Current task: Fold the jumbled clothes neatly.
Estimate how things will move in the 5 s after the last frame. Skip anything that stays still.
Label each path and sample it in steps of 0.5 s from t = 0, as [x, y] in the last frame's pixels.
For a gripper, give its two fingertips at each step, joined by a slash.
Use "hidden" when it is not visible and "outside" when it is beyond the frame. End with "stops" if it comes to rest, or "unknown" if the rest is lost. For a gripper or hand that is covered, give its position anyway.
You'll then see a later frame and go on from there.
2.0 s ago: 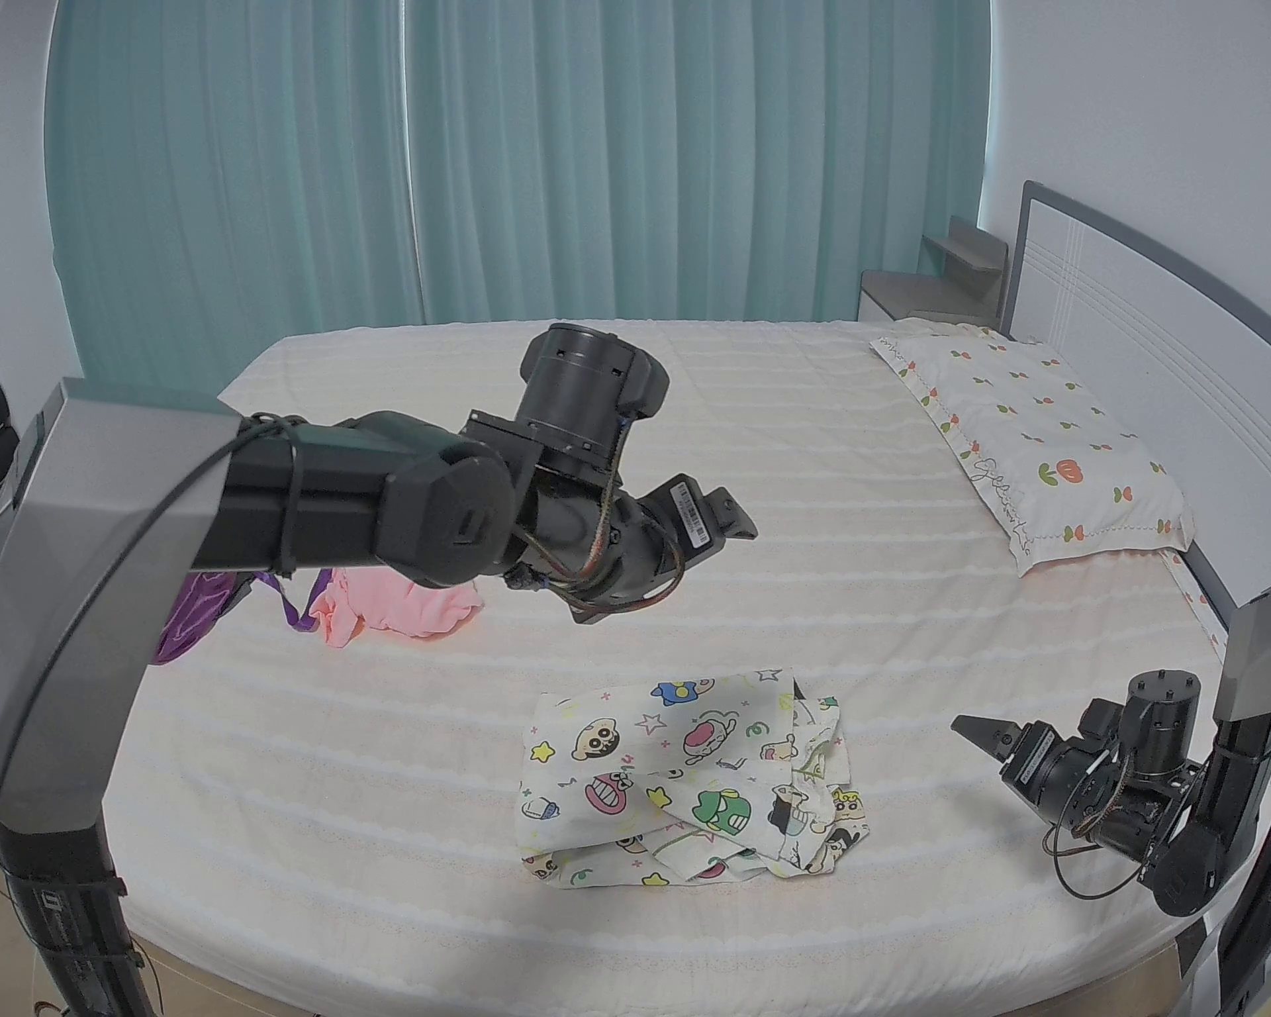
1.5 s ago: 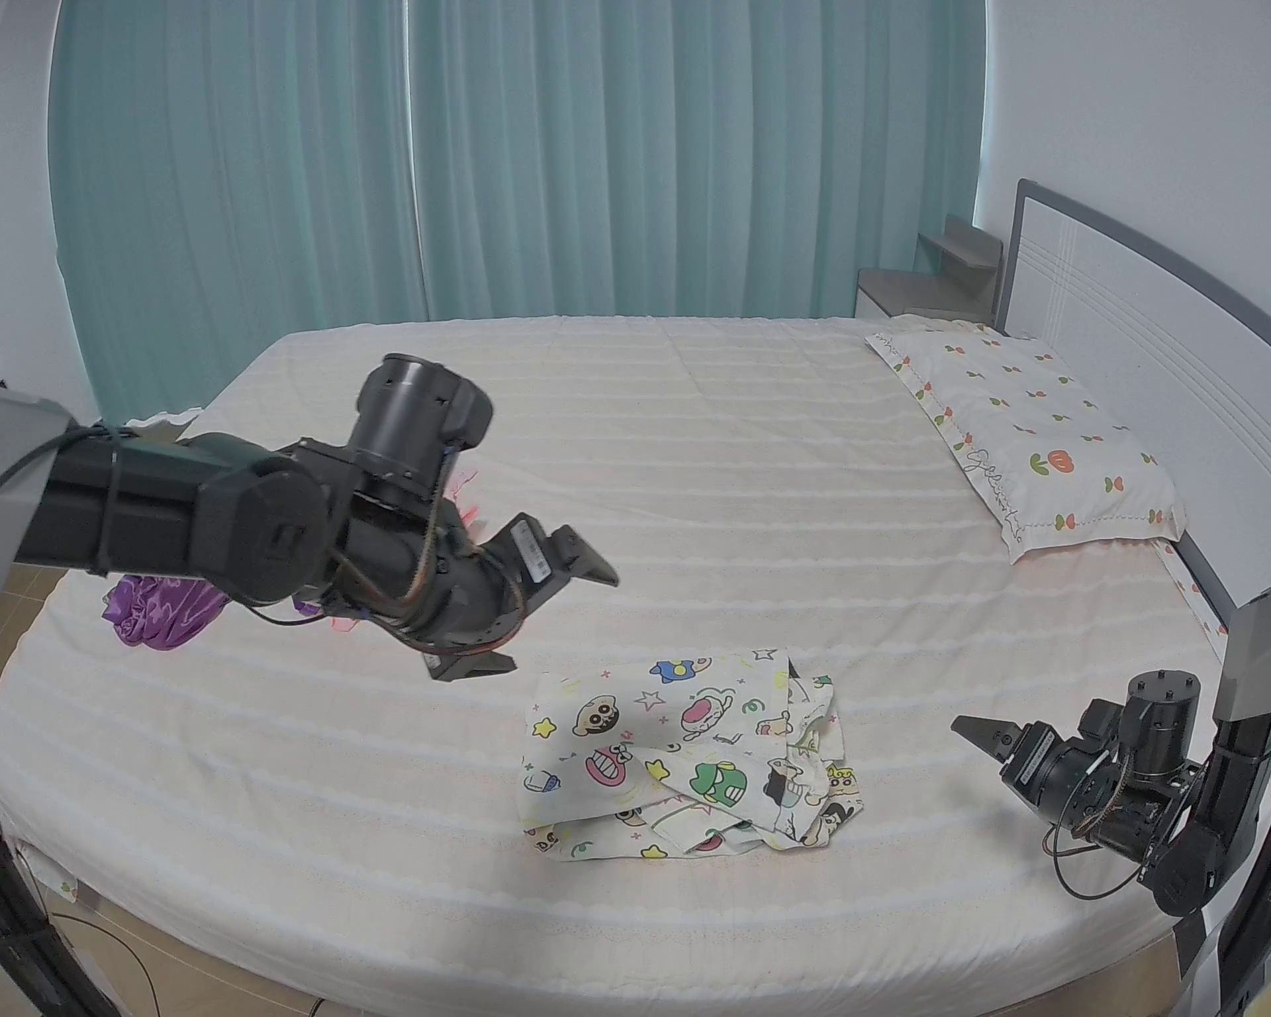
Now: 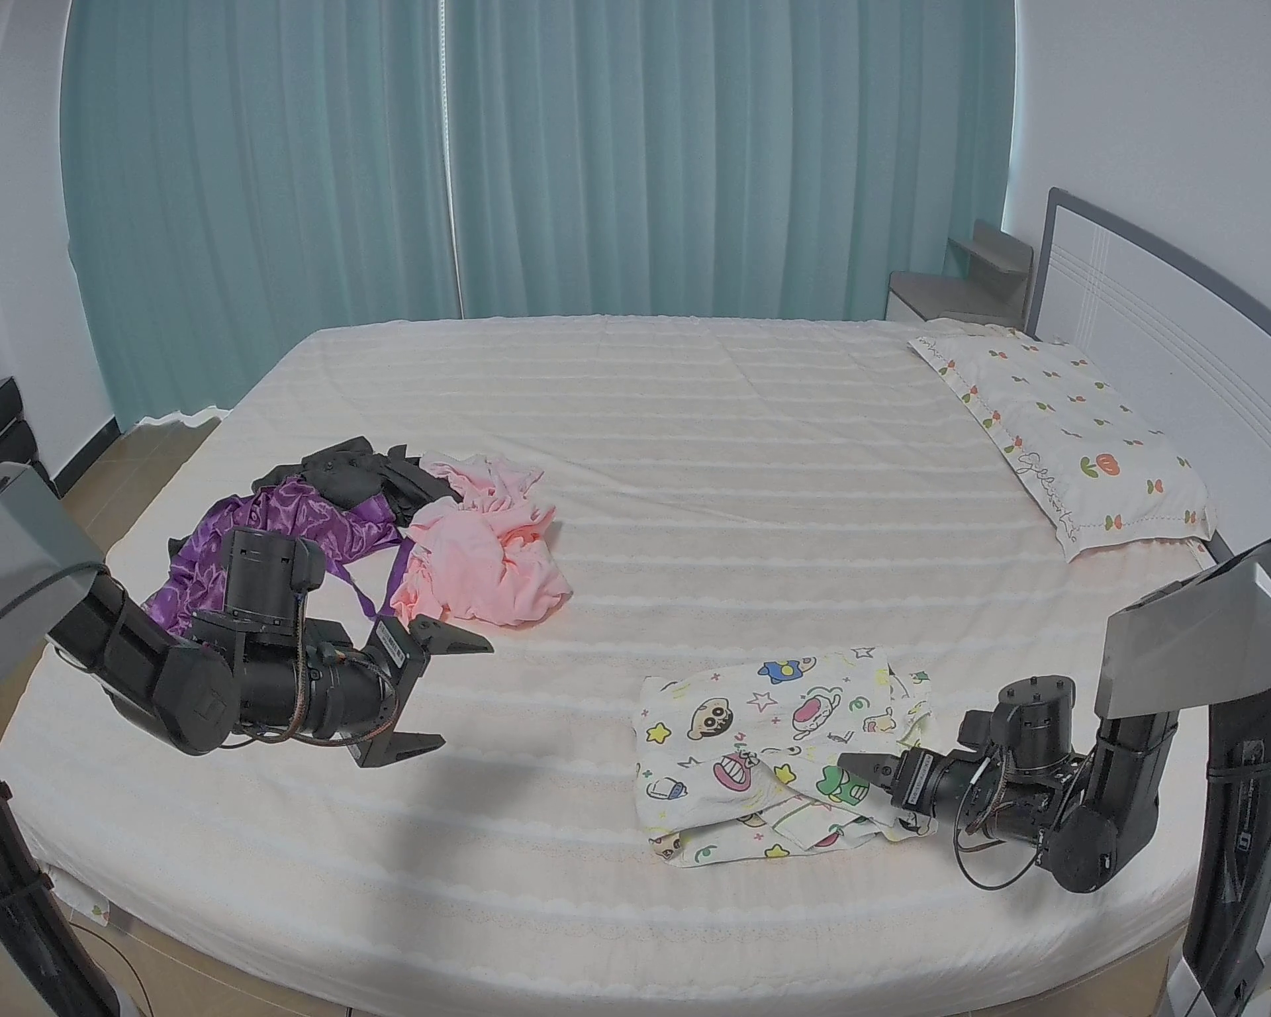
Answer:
robot's left gripper: [443, 740]/[489, 653] [441, 749]/[487, 663] [441, 753]/[486, 667] [440, 754]/[486, 669] stops
robot's right gripper: [844, 757]/[906, 779] [888, 777]/[891, 778] [923, 771]/[925, 772] [934, 779]/[941, 780] [876, 768]/[935, 781] [849, 768]/[910, 780] [851, 782]/[868, 784] [896, 780]/[898, 781] [916, 805]/[919, 805] [932, 785]/[938, 785] [913, 725]/[971, 729]

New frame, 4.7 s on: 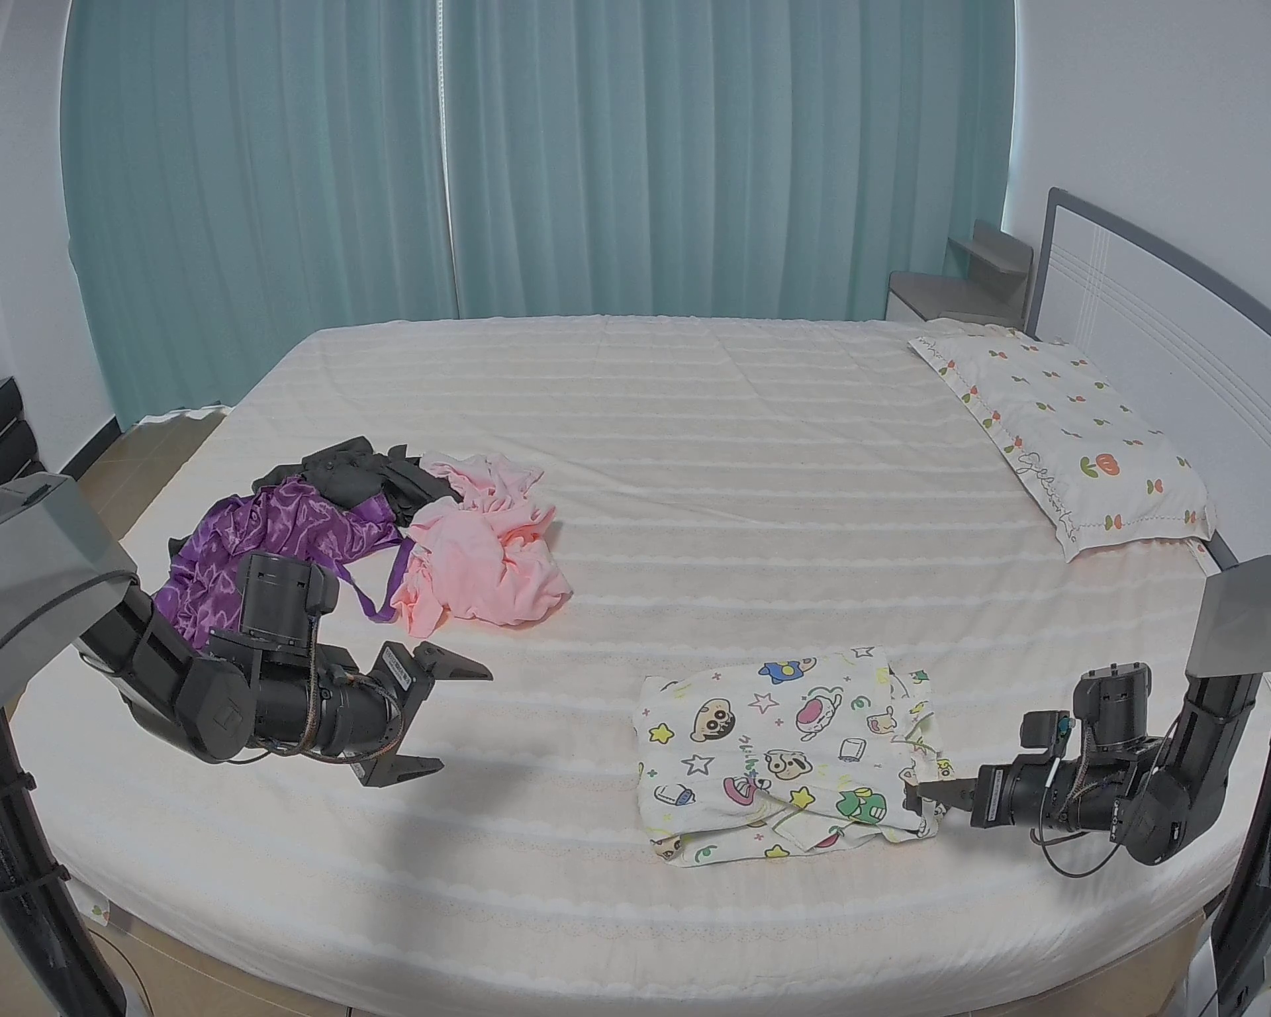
white cartoon-print garment: [788, 759] [788, 759] [794, 780] [798, 799] [798, 810] [805, 800] stops
robot's right gripper: [918, 786]/[963, 783] [891, 653]/[948, 668] [840, 624]/[897, 648] [841, 658]/[900, 680] [870, 694]/[874, 695] [891, 664]/[894, 665] [892, 650]/[894, 652] [875, 642]/[932, 664] [910, 714]/[973, 734] [906, 774]/[973, 781] [892, 808]/[963, 805]

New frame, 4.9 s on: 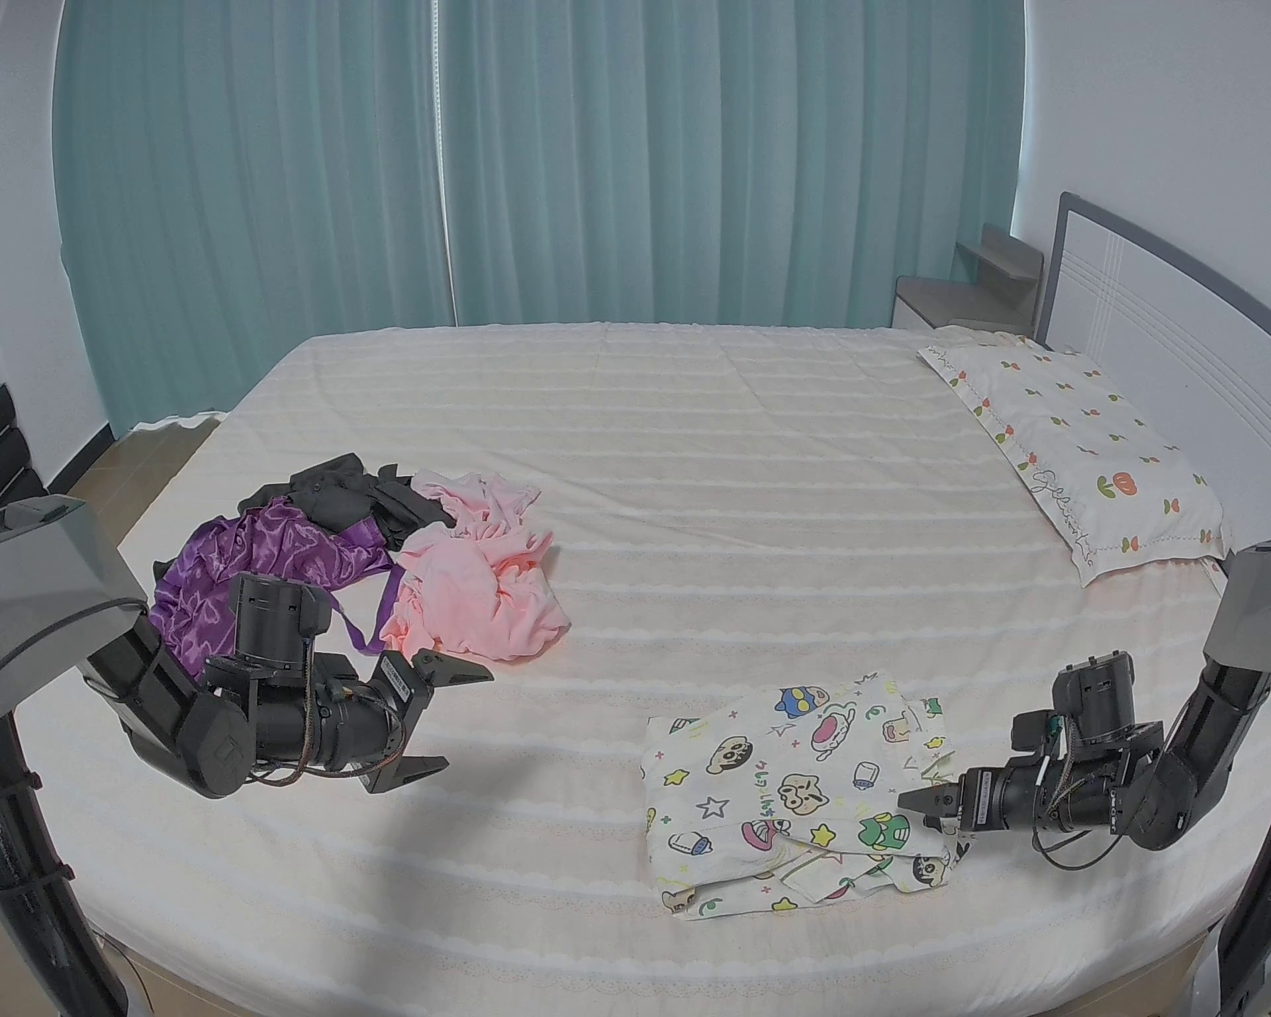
robot's left gripper: [446, 760]/[488, 678] [446, 759]/[488, 677] [445, 758]/[487, 676] [445, 759]/[487, 677] [445, 760]/[487, 678] [500, 781]/[564, 713] [579, 809]/[671, 788] [621, 786]/[710, 776] [668, 797]/[692, 796] [671, 798]/[676, 798] [665, 800]/[671, 800]
robot's right gripper: [899, 802]/[969, 801] [872, 836]/[943, 832] [899, 843]/[905, 842] [932, 843]/[935, 843] [941, 852]/[944, 852] [926, 849]/[986, 845] [914, 775]/[976, 784] [889, 777]/[951, 785] [899, 788]/[905, 789] stops

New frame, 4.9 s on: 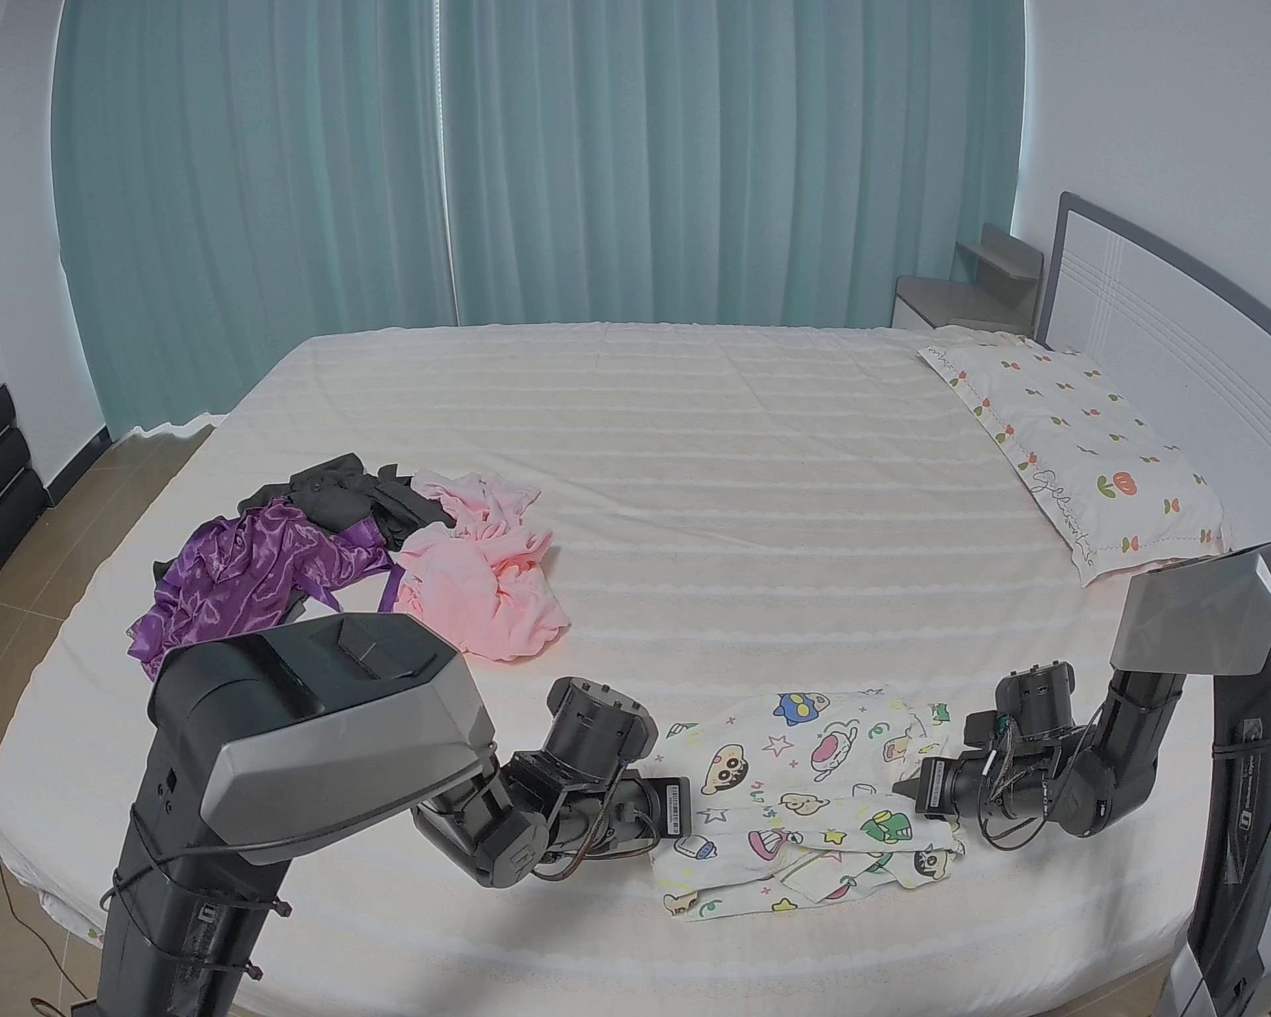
white cartoon-print garment: [802, 804] [802, 804] [799, 806] [786, 811] [778, 816] stops
robot's left gripper: [667, 798]/[672, 798] [665, 801]/[670, 800] [654, 802]/[659, 802] [635, 804]/[640, 803] [629, 797]/[634, 797] [582, 801]/[669, 792] [528, 817]/[593, 773] [502, 820]/[561, 771] stops
robot's right gripper: [898, 786]/[903, 787] [898, 785]/[904, 786] [893, 782]/[899, 782] [881, 790]/[886, 791] [879, 791]/[886, 792] [864, 797]/[930, 806] [891, 805]/[956, 816] [850, 838]/[921, 841] [841, 871]/[900, 870] [887, 862]/[890, 862] [913, 875]/[917, 874]

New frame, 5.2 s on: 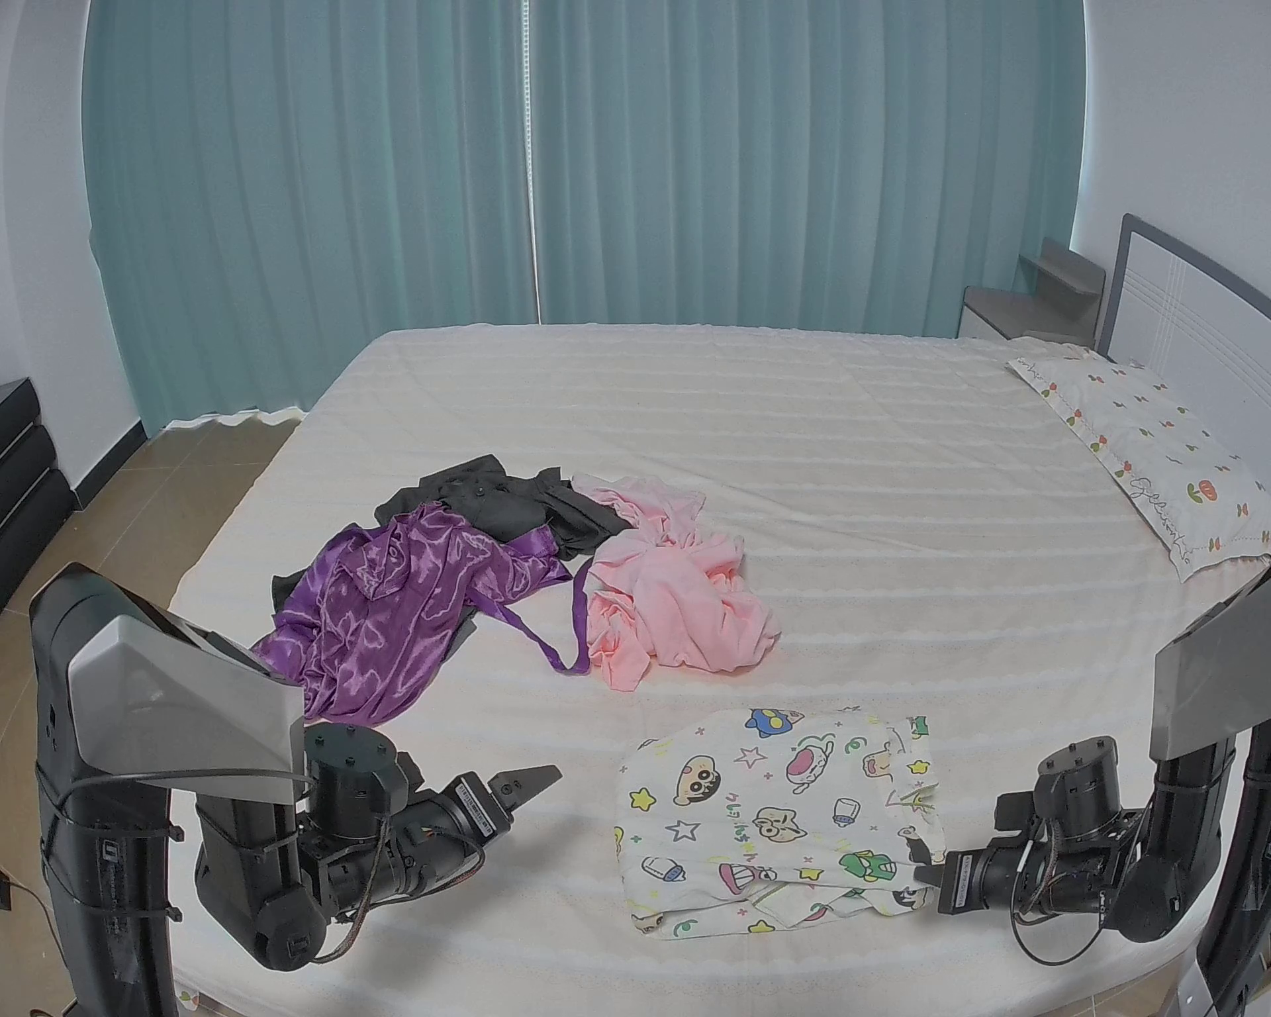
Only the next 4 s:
robot's left gripper: [495, 821]/[554, 773] [495, 821]/[554, 773] [495, 822]/[554, 773] [495, 821]/[555, 773] [496, 822]/[555, 774] [496, 822]/[555, 774] [486, 807]/[546, 761] [368, 714]/[439, 677] [198, 728]/[285, 718]
robot's right gripper: [921, 867]/[925, 867] [898, 866]/[965, 857] [856, 763]/[924, 768] [818, 743]/[886, 755] [850, 731]/[858, 733] [867, 712]/[870, 713] [855, 691]/[920, 716] [972, 624]/[1040, 649] [1135, 697]/[1201, 698]

